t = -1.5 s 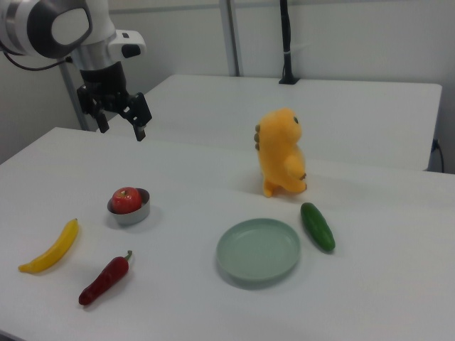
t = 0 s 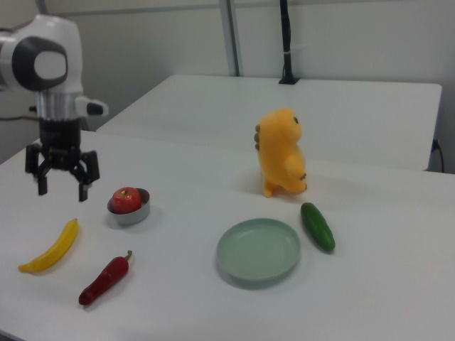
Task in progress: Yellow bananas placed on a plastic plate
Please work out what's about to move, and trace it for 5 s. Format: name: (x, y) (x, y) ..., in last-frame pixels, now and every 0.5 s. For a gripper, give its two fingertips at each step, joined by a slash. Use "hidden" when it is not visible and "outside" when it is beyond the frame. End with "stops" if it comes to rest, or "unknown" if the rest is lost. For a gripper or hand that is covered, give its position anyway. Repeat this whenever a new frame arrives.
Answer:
yellow banana: (55, 251) (55, 251) (55, 251) (55, 251) (54, 253) (54, 255) (51, 252) (46, 243) (69, 204) (104, 171) (160, 184)
gripper: (84, 200)/(47, 194) (67, 236)/(31, 227) (63, 250)/(32, 240) (67, 247)/(38, 238) (75, 243)/(45, 236) (74, 254)/(48, 250) (66, 256)/(56, 254) (63, 247)/(52, 245) (72, 196)/(62, 193) (126, 165)/(115, 163) (180, 175)/(168, 174)

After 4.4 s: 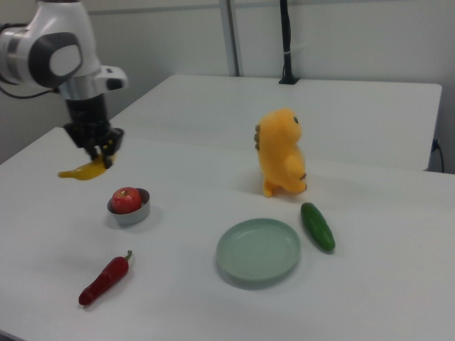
yellow banana: (92, 168) (148, 181) (204, 194) (235, 217) (261, 242) (268, 249) stops
gripper: (112, 166)/(101, 164) (167, 173)/(155, 172) (221, 189)/(209, 189) (265, 222)/(253, 223) (281, 249)/(268, 249) (293, 245)/(258, 245) (288, 214)/(252, 211) (238, 162)/(206, 149) (187, 129)/(161, 112) (127, 122)/(103, 107) (124, 134)/(97, 123)

